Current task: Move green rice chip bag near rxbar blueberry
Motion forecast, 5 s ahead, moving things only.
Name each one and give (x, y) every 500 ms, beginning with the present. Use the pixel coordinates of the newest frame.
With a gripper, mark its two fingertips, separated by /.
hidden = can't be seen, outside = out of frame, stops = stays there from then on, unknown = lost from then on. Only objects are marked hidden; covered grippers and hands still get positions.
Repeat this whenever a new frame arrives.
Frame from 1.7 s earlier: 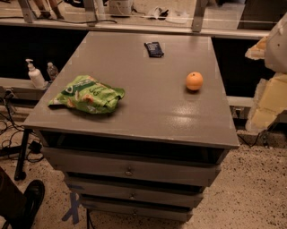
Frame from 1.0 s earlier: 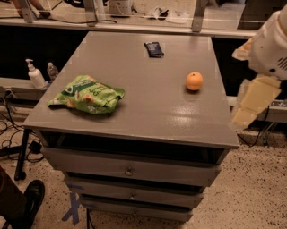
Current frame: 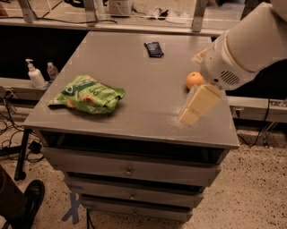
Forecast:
green rice chip bag: (88, 95) (88, 95) (88, 95) (88, 95) (88, 95) (87, 95) (84, 92) (90, 87) (113, 77) (128, 70) (131, 68)
robot gripper: (183, 125)/(192, 60) (161, 116)/(177, 55) (136, 108)/(157, 52) (116, 111)/(137, 58) (101, 112)/(124, 64) (91, 112)/(114, 71) (90, 107)/(104, 80) (96, 99)/(105, 82) (117, 83)/(124, 70) (131, 73)/(137, 63) (134, 72)/(139, 61)

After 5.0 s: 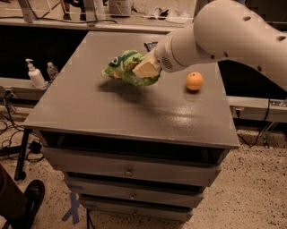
green rice chip bag: (131, 68) (158, 55) (175, 46) (187, 38) (200, 30) (191, 34) (183, 39) (178, 42) stops
robot gripper: (134, 72)/(139, 61) (158, 59)/(162, 51) (173, 50)/(177, 42) (185, 42)/(189, 35) (197, 34)/(200, 28) (188, 37)/(192, 30) (180, 42)/(184, 34) (175, 45)/(179, 37) (173, 44)/(178, 36) (165, 48)/(180, 30) (167, 48)/(186, 29)

